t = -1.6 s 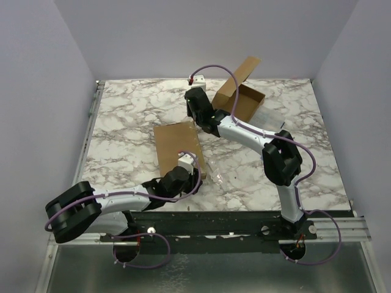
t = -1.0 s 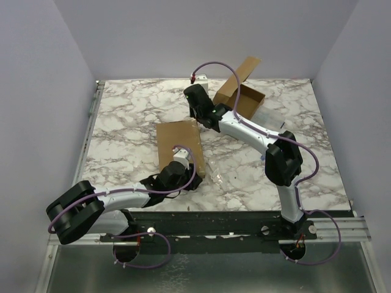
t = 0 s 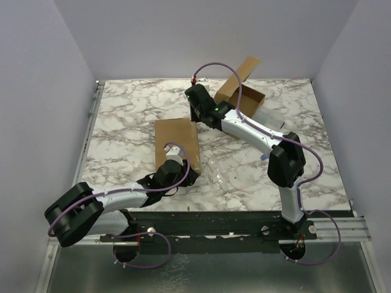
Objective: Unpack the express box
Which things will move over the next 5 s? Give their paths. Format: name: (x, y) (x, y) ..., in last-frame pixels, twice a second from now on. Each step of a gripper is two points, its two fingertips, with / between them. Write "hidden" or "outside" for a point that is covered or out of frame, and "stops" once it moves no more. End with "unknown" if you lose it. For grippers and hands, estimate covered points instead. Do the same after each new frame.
taped flat cardboard box: (178, 147) (176, 145) (174, 142) (172, 140) (172, 140) (172, 140) (172, 140) (172, 140) (172, 140) (174, 141) (181, 146)
red utility knife: (195, 115) (199, 121) (202, 127) (206, 133) (210, 174) (210, 167) (210, 159) (206, 147) (196, 118) (194, 113) (198, 115)
left gripper: (199, 175)/(188, 178) (204, 174)/(194, 172) (209, 173)/(200, 167) (214, 172)/(205, 161) (208, 176)/(203, 156) (211, 172)/(207, 157) (214, 168)/(211, 158) (213, 159)/(207, 152) (189, 139)/(173, 128) (164, 142)/(152, 126) (177, 150)/(161, 131)
right gripper: (192, 120)/(197, 120) (199, 126)/(203, 125) (205, 132)/(208, 129) (212, 139)/(213, 133) (214, 179)/(216, 171) (210, 168)/(211, 161) (206, 157)/(207, 151) (203, 141)/(202, 134) (197, 112)/(196, 105) (191, 111)/(197, 112) (195, 113)/(200, 113)

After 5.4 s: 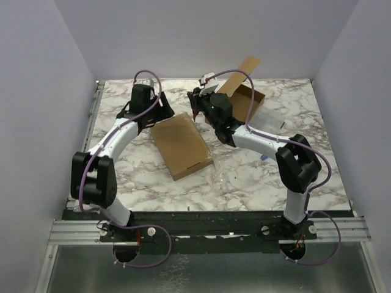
taped flat cardboard box: (181, 146) (181, 146) (181, 146) (181, 146) (181, 146) (181, 146) (181, 146) (180, 146) (179, 146) (175, 146) (177, 156)
left gripper: (173, 114)/(164, 94) (178, 117)/(169, 115) (178, 118)/(170, 119) (178, 118)/(170, 119) (178, 118)/(170, 119) (178, 117)/(170, 118) (179, 117)/(171, 118) (179, 117)/(171, 118) (180, 117)/(172, 118) (181, 117)/(172, 118) (172, 124)/(164, 126)

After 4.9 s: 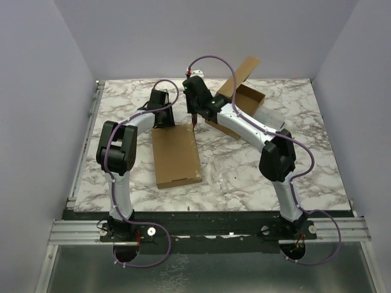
taped flat cardboard box: (177, 156) (177, 156) (178, 154) (179, 153) (180, 150) (179, 149) (178, 147) (177, 145) (181, 146) (186, 156) (183, 161)
left gripper: (174, 125)/(166, 127) (165, 119)/(156, 120) (200, 171)/(189, 179) (207, 176)/(197, 181) (210, 170)/(200, 177) (207, 168)/(198, 175) (206, 165)/(196, 174) (205, 162)/(195, 173) (202, 161)/(192, 173) (203, 158)/(193, 170) (183, 140)/(171, 137)

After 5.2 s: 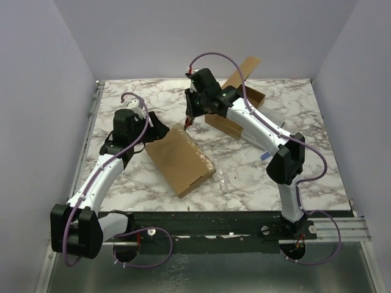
taped flat cardboard box: (180, 161) (172, 171) stops
red utility knife: (189, 119) (180, 129) (178, 122) (191, 143) (192, 164) (190, 162) (188, 160) (188, 153) (189, 130) (181, 132) (179, 134)
left gripper: (169, 129)/(156, 116) (169, 132)/(156, 117) (162, 132)/(148, 120) (181, 135)/(159, 117) (192, 164)/(189, 152) (195, 166)/(189, 156) (195, 163)/(189, 157) (189, 155)/(181, 149) (166, 134)/(150, 118) (168, 133)/(161, 118) (167, 135)/(160, 136)
right gripper: (188, 115)/(193, 117) (178, 125)/(184, 126) (177, 118)/(182, 121) (191, 137)/(196, 140) (192, 156)/(198, 159) (191, 153)/(197, 156) (188, 150)/(194, 154) (185, 141)/(193, 146) (187, 123)/(194, 130) (177, 126)/(184, 132) (175, 130)/(182, 135)

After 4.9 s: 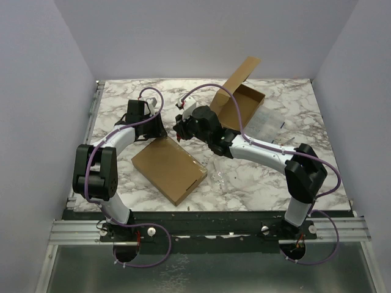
red utility knife: (180, 134) (178, 135) (178, 136) (178, 136) (179, 136) (179, 136) (180, 138) (181, 140) (185, 147) (190, 159) (194, 169)
right gripper: (175, 129)/(183, 135) (174, 132)/(181, 137) (174, 133)/(181, 138) (174, 133)/(181, 139) (175, 134)/(182, 140) (176, 135)/(182, 141) (176, 138)/(183, 143) (178, 141)/(184, 146) (182, 147)/(188, 152) (187, 160)/(193, 164) (192, 171)/(197, 175)

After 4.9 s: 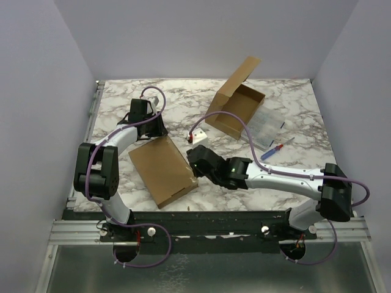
taped flat cardboard box: (163, 171) (163, 171) (163, 171) (165, 168) (165, 167) (162, 160) (158, 152) (160, 151) (164, 152) (167, 153) (166, 156)
red utility knife: (194, 168) (195, 172) (195, 174) (198, 163) (203, 152) (192, 156) (181, 160) (183, 151) (187, 139) (194, 137) (207, 155)
left gripper: (167, 134)/(161, 135) (165, 130)/(158, 131) (179, 149)/(171, 151) (187, 153)/(178, 156) (144, 141)/(132, 124) (149, 133)/(138, 125) (154, 125)/(144, 126) (154, 132)/(144, 137) (154, 143)/(142, 151) (153, 147)/(141, 155) (149, 130)/(138, 135)
right gripper: (192, 170)/(197, 175) (192, 173)/(197, 177) (192, 175)/(197, 179) (195, 162)/(200, 167) (200, 152)/(205, 157) (189, 154)/(194, 159) (178, 155)/(184, 162) (179, 147)/(185, 153) (184, 135)/(189, 142) (191, 135)/(196, 141) (203, 154)/(209, 160)

